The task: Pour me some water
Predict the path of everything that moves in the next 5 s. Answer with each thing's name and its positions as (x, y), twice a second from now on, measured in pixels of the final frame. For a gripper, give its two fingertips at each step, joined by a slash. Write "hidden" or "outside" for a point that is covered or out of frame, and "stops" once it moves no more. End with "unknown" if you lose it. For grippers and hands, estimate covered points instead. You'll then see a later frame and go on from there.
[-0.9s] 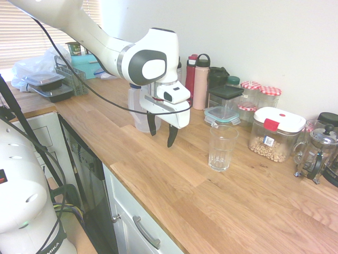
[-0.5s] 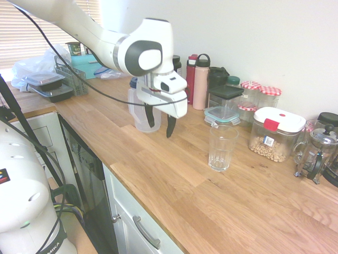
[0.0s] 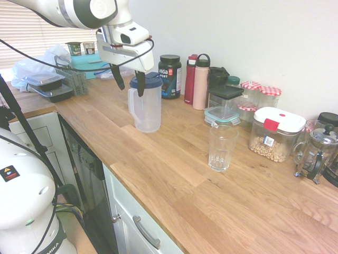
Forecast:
clear plastic pitcher with blue lid: (146, 103) (146, 103) (146, 103) (146, 103) (147, 102) (143, 97) (139, 95) (157, 116) (187, 137) (219, 150) (240, 154)
gripper: (140, 91)/(123, 86) (142, 92)/(125, 88) (144, 99)/(127, 95) (143, 99)/(131, 96) (140, 98)/(134, 97) (137, 95)/(135, 95) (126, 85)/(125, 85) (135, 103)/(133, 103) (166, 142)/(164, 140) (214, 132)/(211, 132) (247, 135)/(244, 135)

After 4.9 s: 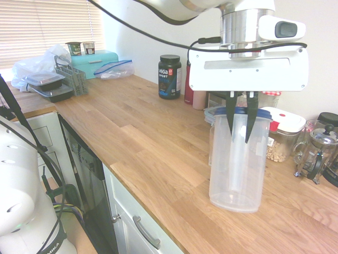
clear plastic pitcher with blue lid: (239, 158) (242, 145) (241, 141) (238, 144) (223, 121) (172, 108) (143, 90) (139, 89) (142, 95) (144, 99) (146, 102)
gripper: (240, 135)/(237, 135) (251, 113)/(248, 114) (243, 104)/(240, 105) (242, 108)/(239, 108) (238, 90)/(235, 90) (180, 87)/(177, 87) (130, 75)/(128, 75) (136, 87)/(135, 87) (132, 92)/(131, 91) (135, 94)/(134, 94) (138, 95)/(134, 94)

